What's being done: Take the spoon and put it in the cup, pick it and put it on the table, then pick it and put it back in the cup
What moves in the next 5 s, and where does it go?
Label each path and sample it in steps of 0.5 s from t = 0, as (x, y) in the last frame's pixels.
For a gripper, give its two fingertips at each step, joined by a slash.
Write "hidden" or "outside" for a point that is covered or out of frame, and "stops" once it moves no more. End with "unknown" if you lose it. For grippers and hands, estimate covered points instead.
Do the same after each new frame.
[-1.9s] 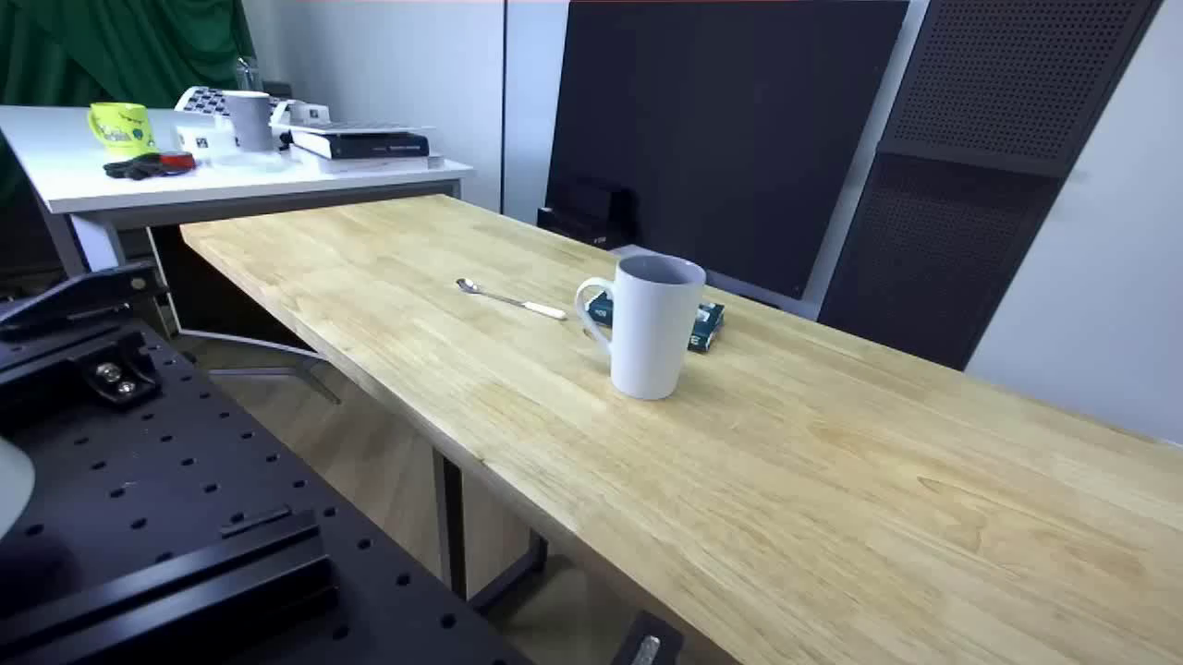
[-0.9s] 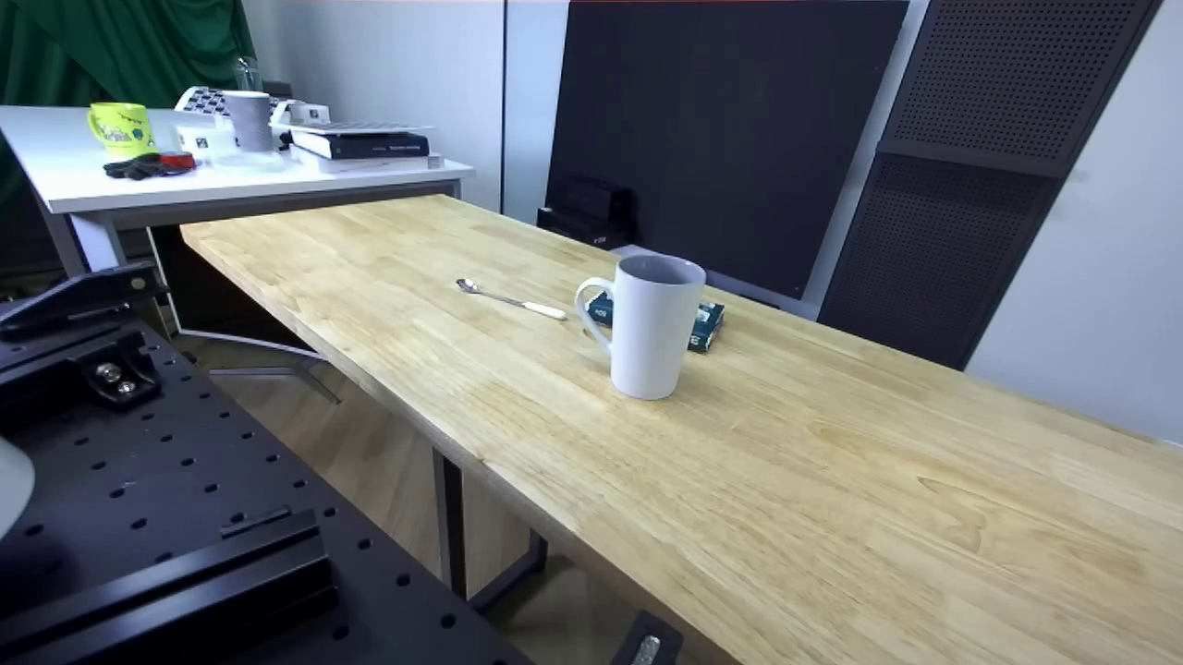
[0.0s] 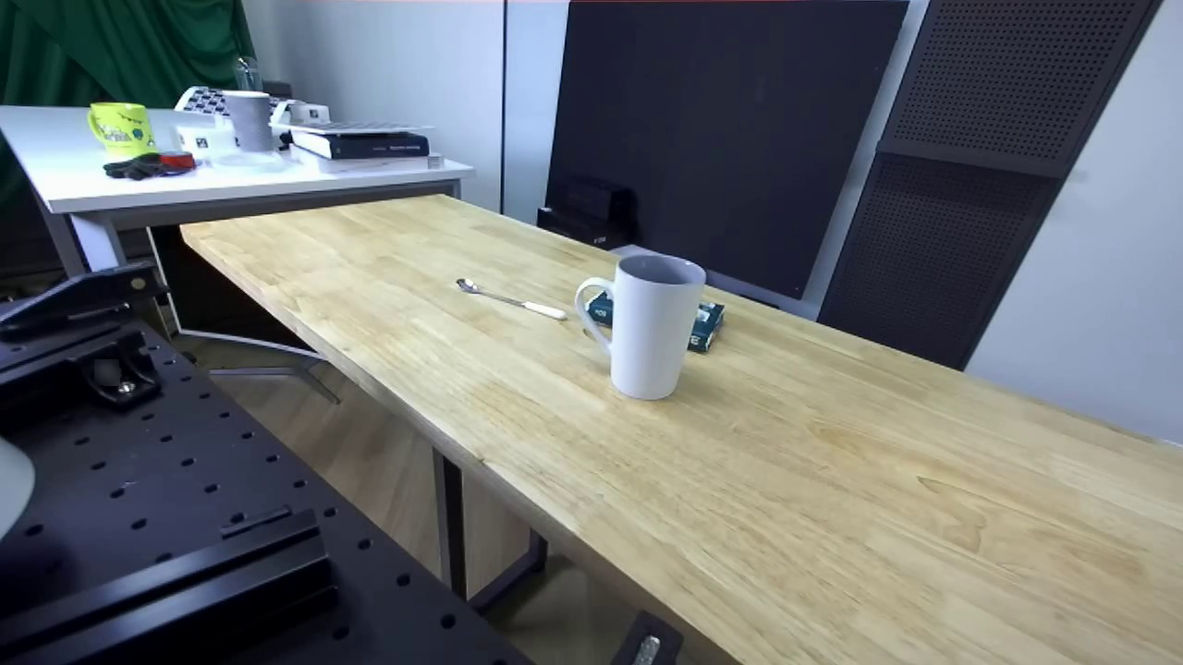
black robot gripper: outside (684, 61)/(569, 83) (624, 103)/(557, 112) (565, 146)/(548, 142) (585, 169)/(585, 158) (584, 172)/(588, 161) (578, 175)/(585, 166) (567, 198)/(584, 187) (559, 228)/(581, 213) (555, 260)/(576, 243) (549, 284)/(572, 266)

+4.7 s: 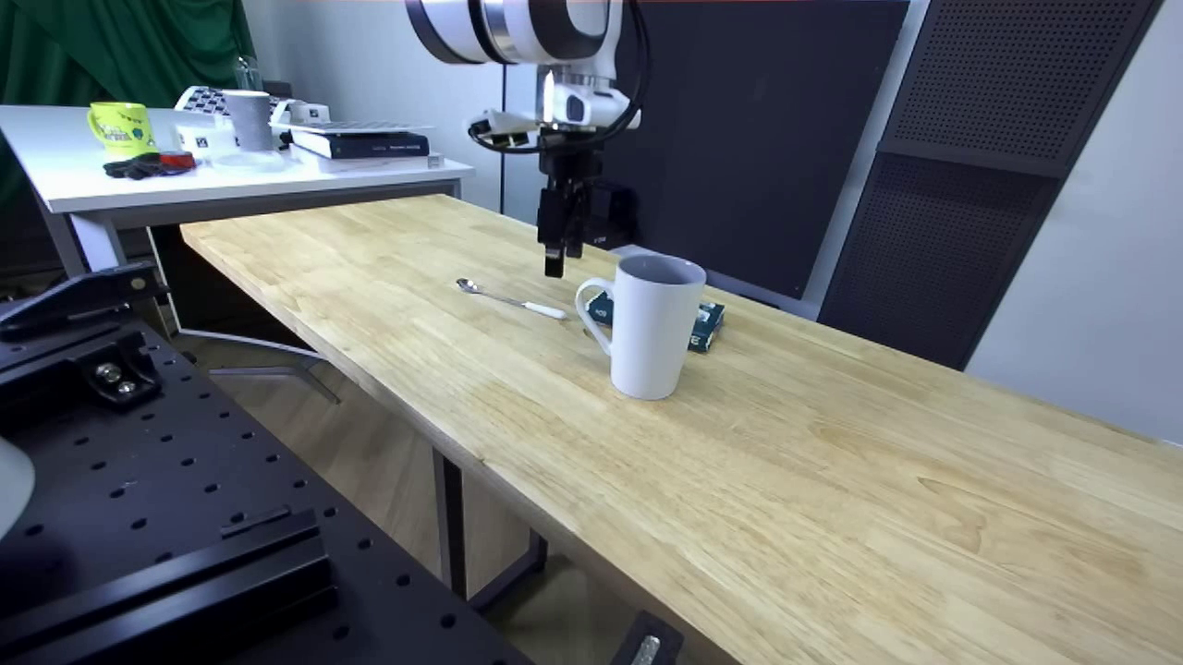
long metal spoon with white handle: (512, 299) (512, 299) (512, 299) (513, 298) (517, 296) (536, 264) (573, 201) (613, 140) (707, 107) (757, 100) (756, 123)
black robot gripper: (553, 275)/(573, 257) (547, 293)/(570, 274) (541, 310)/(568, 291) (543, 314)/(565, 299) (550, 310)/(561, 302) (571, 274)/(576, 267) (610, 201)/(611, 194) (654, 129)/(650, 122) (754, 75)/(747, 69) (811, 56)/(801, 49) (816, 74)/(805, 67)

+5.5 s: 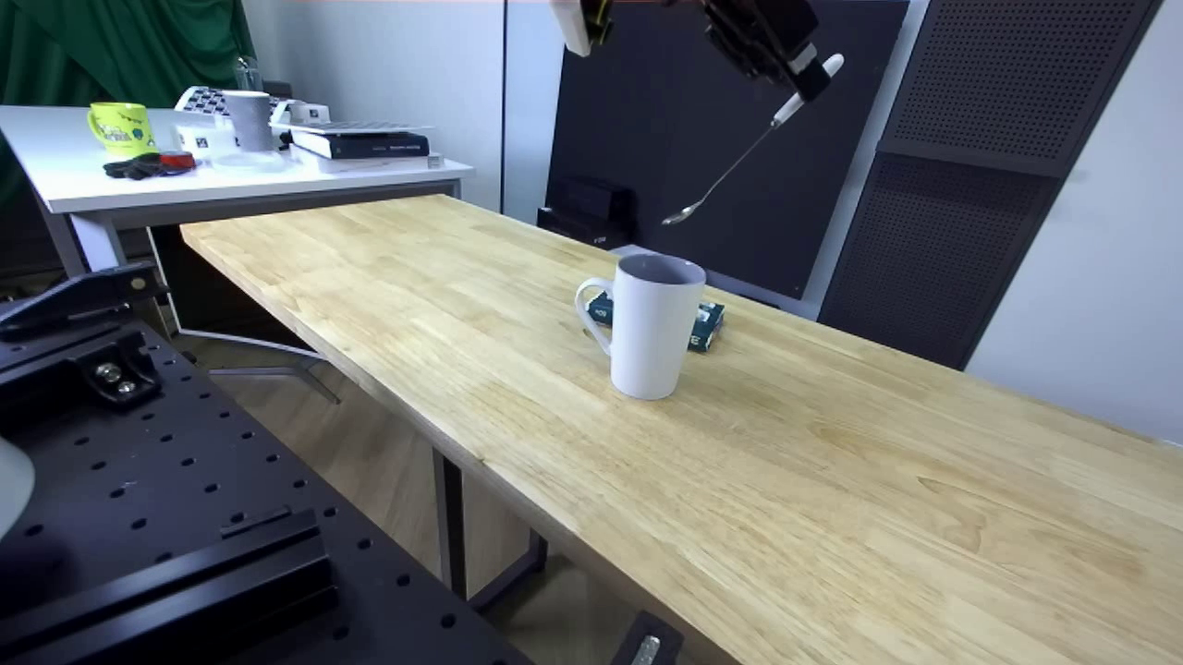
long metal spoon with white handle: (758, 140) (747, 130) (743, 152) (728, 196) (707, 238) (682, 292) (677, 303) stops
black robot gripper: (819, 91)/(808, 83) (799, 81)/(791, 74) (791, 104)/(784, 97) (776, 152)/(768, 147) (757, 188)/(749, 182) (755, 188)/(738, 177) (757, 195)/(738, 182) (760, 202)/(741, 189) (759, 221)/(741, 208) (747, 249)/(730, 235) (737, 268)/(720, 251)

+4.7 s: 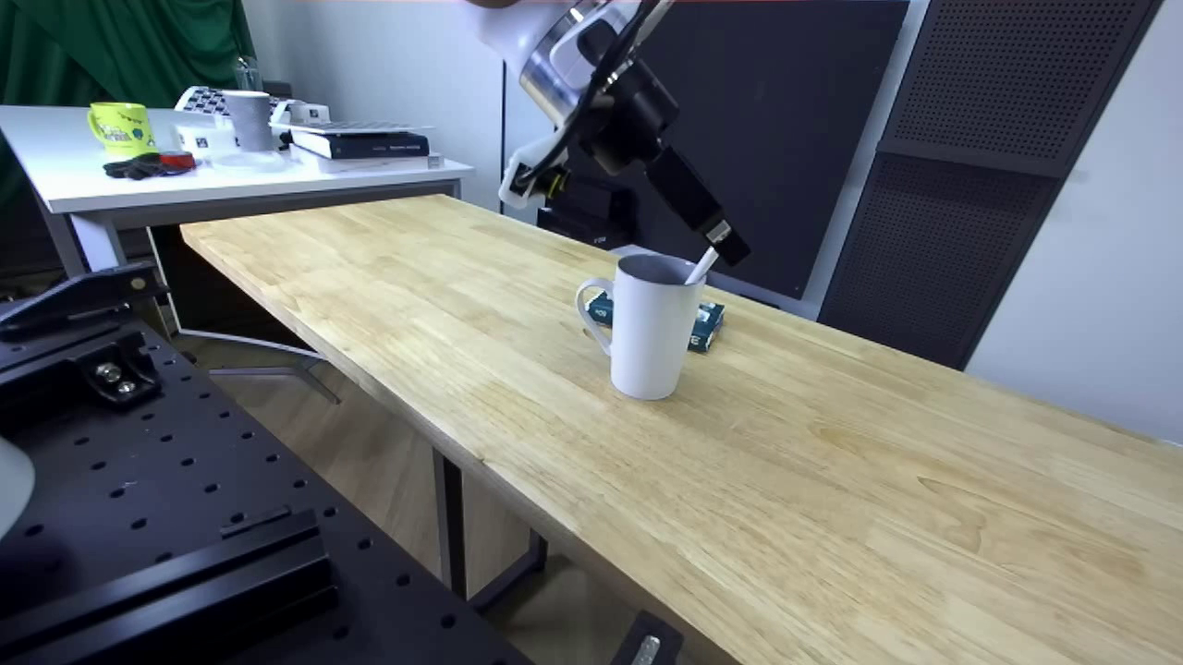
long metal spoon with white handle: (677, 303) (677, 303) (677, 304) (678, 295) (697, 203) (689, 122) (661, 115) (640, 157) (637, 184) (638, 206) (667, 283)
black robot gripper: (741, 257)/(725, 242) (734, 274)/(718, 256) (730, 267)/(717, 253) (729, 254)/(718, 241) (745, 157)/(736, 148) (734, 78)/(725, 69) (708, 80)/(701, 71) (701, 131)/(697, 119) (704, 170)/(701, 156) (707, 204)/(707, 189) (740, 291)/(740, 276)

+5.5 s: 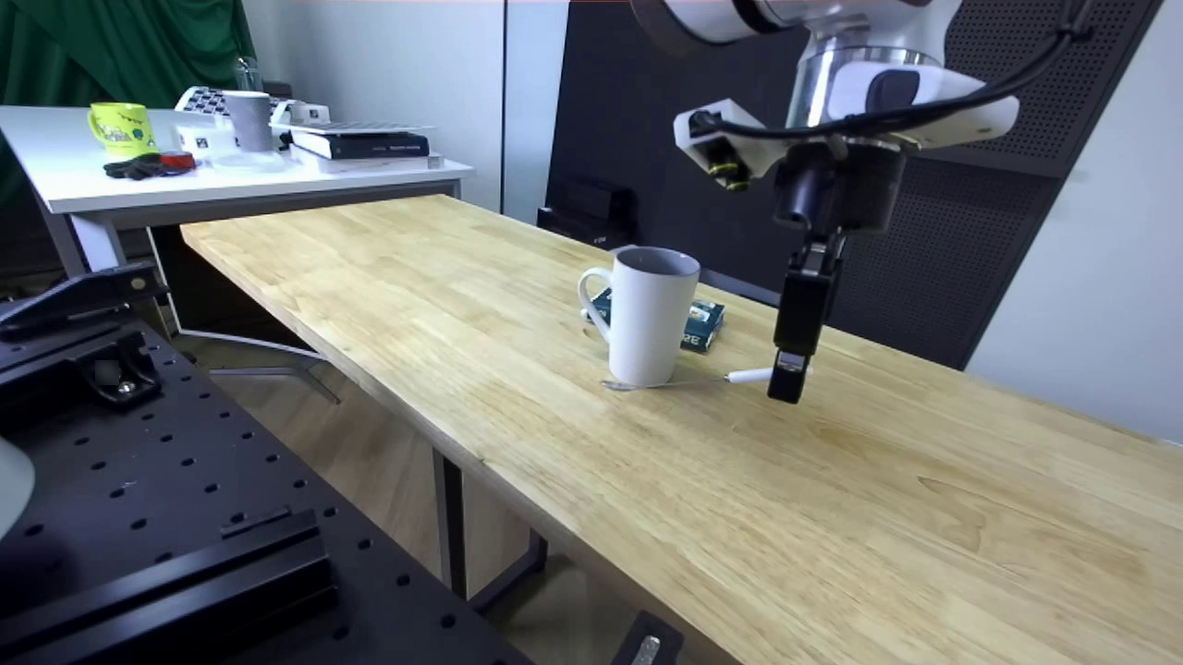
long metal spoon with white handle: (706, 381) (729, 426) (752, 471) stops
black robot gripper: (782, 399)/(784, 382) (815, 403)/(813, 373) (848, 406)/(843, 364) (878, 264)/(864, 237) (867, 244)/(852, 213) (877, 292)/(868, 256) (841, 345)/(838, 301) (841, 355)/(841, 310) (841, 367)/(841, 321) (842, 457)/(844, 400) (853, 527)/(855, 460)

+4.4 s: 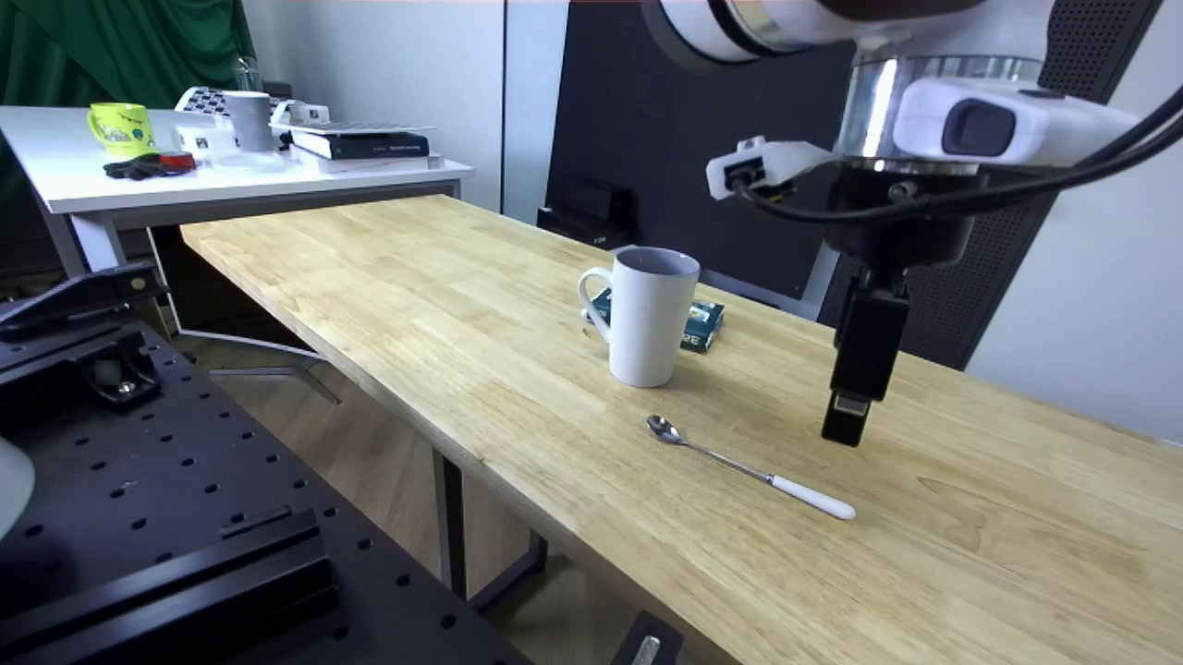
long metal spoon with white handle: (752, 471) (752, 471) (752, 471) (752, 471) (752, 471) (752, 471) (761, 469) (820, 413) (851, 286) (858, 138) (841, 66)
black robot gripper: (839, 441)/(841, 386) (853, 519)/(855, 454) (848, 542)/(852, 472) (836, 540)/(844, 473) (823, 539)/(833, 474) (818, 532)/(827, 491) (834, 515)/(839, 496) (903, 448)/(906, 432) (933, 295)/(932, 282) (934, 114)/(928, 105) (913, 22)/(906, 15)

